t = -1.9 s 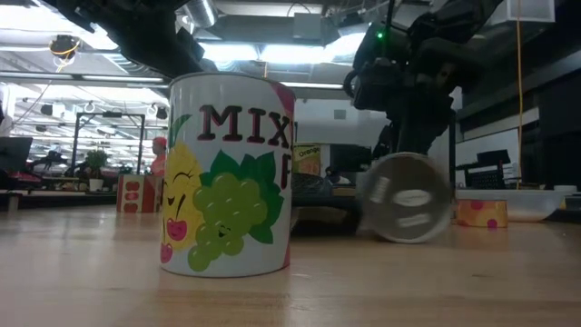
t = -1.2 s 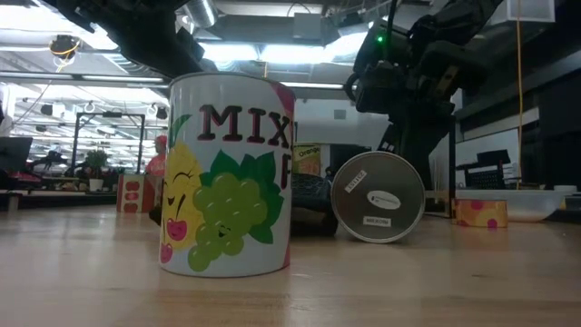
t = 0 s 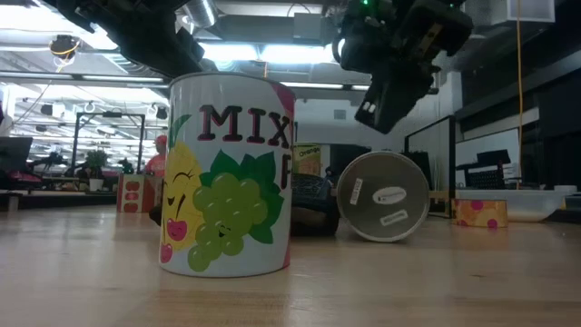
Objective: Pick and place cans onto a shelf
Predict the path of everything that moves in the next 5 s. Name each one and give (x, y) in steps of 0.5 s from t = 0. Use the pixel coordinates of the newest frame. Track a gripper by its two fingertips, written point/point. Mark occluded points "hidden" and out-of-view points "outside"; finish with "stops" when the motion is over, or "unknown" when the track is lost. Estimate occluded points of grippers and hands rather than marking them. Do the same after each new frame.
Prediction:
tomato can: (381, 196) (381, 196) (380, 196) (377, 196) (373, 196) (372, 196) (368, 196) (367, 196) (362, 195) (331, 195) (330, 172)
black fabric bag: (244, 209) (244, 209) (244, 209) (240, 209) (234, 209) (232, 209) (228, 209) (225, 209) (220, 209) (203, 209) (195, 209)
robot's right gripper: (382, 128)/(382, 128) (380, 117)/(376, 125) (380, 153)/(372, 168) (383, 167)/(375, 182) (387, 177)/(379, 193) (386, 172)/(376, 189) (368, 166)/(356, 182) (365, 158)/(351, 175) (371, 167)/(360, 181) (367, 171)/(366, 172) (372, 151)/(372, 151)

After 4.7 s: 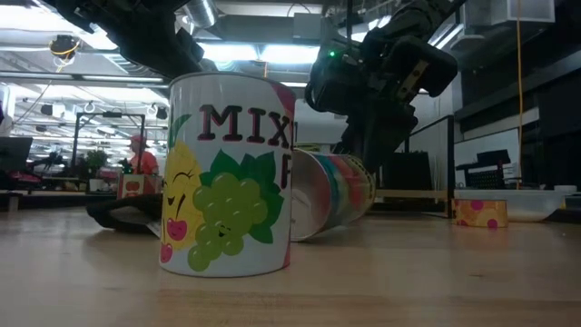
tomato can: (322, 194) (335, 157) (348, 119) (361, 82) (371, 130) (368, 155) (361, 157) (360, 160) (360, 165) stops
robot's right gripper: (367, 171)/(367, 172) (379, 131)/(379, 131) (401, 86)/(401, 86) (389, 64)/(389, 64) (390, 113)/(390, 113) (385, 140)/(385, 140) (377, 138)/(377, 138) (376, 140)/(376, 140) (376, 146)/(376, 146) stops

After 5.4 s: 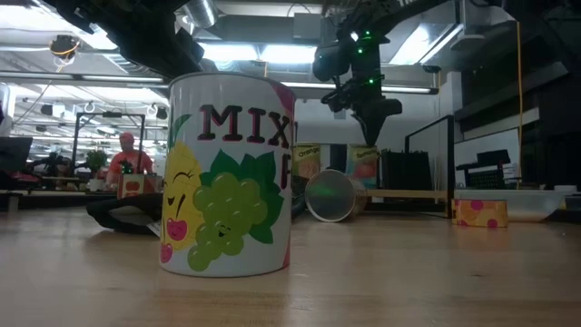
robot's left gripper: (209, 82)/(208, 82) (209, 82)/(208, 82) (209, 83)/(208, 82) (209, 83)/(208, 82) (209, 83)/(208, 82) (209, 83)/(208, 82) (209, 86)/(208, 85) (215, 108)/(214, 107) (217, 116)/(206, 105) (171, 170)/(148, 169) (162, 228)/(139, 238)
robot's right gripper: (373, 146)/(372, 145) (372, 145)/(371, 145) (372, 127)/(371, 126) (368, 129)/(367, 129) (365, 148)/(364, 148) (350, 147)/(350, 147) (352, 117)/(352, 117) (338, 93)/(337, 94) (356, 75)/(354, 77) (355, 70)/(353, 72) (355, 71)/(353, 72)

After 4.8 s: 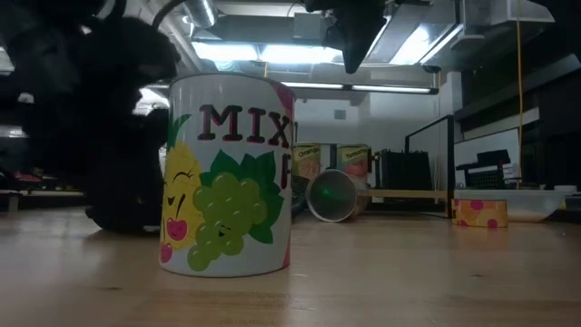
black fabric bag: (195, 209) (195, 209) (180, 211) (103, 228) (95, 230) (92, 231) stops
robot's left gripper: (163, 212)/(139, 219) (154, 234)/(143, 238) (125, 228)/(120, 230) outside outside outside outside (237, 144)/(231, 139) (300, 111)/(302, 111) (307, 120)/(310, 122) (312, 168)/(315, 172)
robot's right gripper: (355, 70)/(353, 72) (359, 62)/(357, 64) (383, 61)/(380, 63) (394, 96)/(392, 98) (397, 104)/(395, 105) (398, 101)/(389, 106) (398, 101)/(389, 106) (388, 132)/(381, 135) (369, 147)/(366, 148) (363, 155)/(361, 156) (362, 180)/(360, 179)

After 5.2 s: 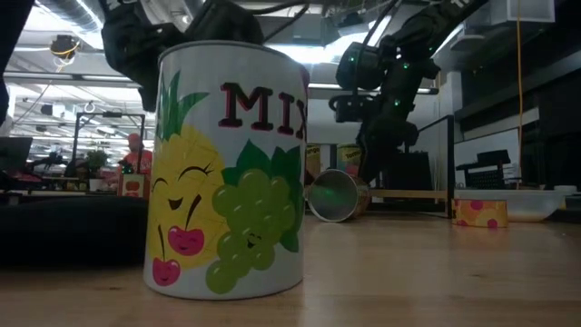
peaches can: (339, 195) (336, 194) (338, 194) (348, 164) (309, 126) (231, 119) (171, 121) (191, 127) hidden (290, 148) (309, 164)
robot's left gripper: (310, 175)/(313, 179) (312, 174)/(316, 179) (313, 177)/(314, 178) (317, 149)/(317, 149) (276, 100)/(276, 100) (157, 89)/(157, 89) (166, 104)/(166, 104) (223, 110)/(223, 110) (244, 97)/(244, 97) (286, 119)/(286, 119) (298, 142)/(298, 142)
robot's right gripper: (363, 185)/(361, 184) (362, 184)/(359, 184) (362, 183)/(359, 183) (375, 182)/(370, 183) (385, 153)/(380, 156) (383, 149)/(377, 152) (360, 139)/(355, 142) (338, 111)/(332, 117) (337, 105)/(332, 112) (385, 100)/(376, 108) (405, 105)/(395, 114)

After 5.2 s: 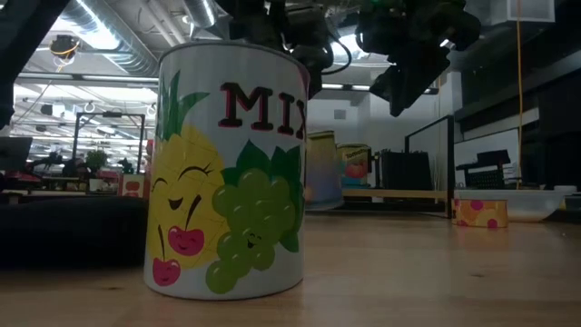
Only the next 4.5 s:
peaches can: (317, 171) (323, 181) (324, 183) stops
robot's left gripper: (298, 142)/(298, 142) (295, 145)/(298, 143) (292, 116)/(293, 115) (245, 11)/(245, 11) (190, 58)/(190, 58) (195, 83)/(195, 83) stops
robot's right gripper: (406, 105)/(396, 114) (406, 105)/(396, 114) (401, 104)/(391, 113) (360, 87)/(355, 97) (319, 48)/(317, 62) (307, 72)/(310, 82) (301, 118)/(306, 123) (300, 141)/(305, 145) (302, 152)/(307, 154) (311, 156)/(315, 157)

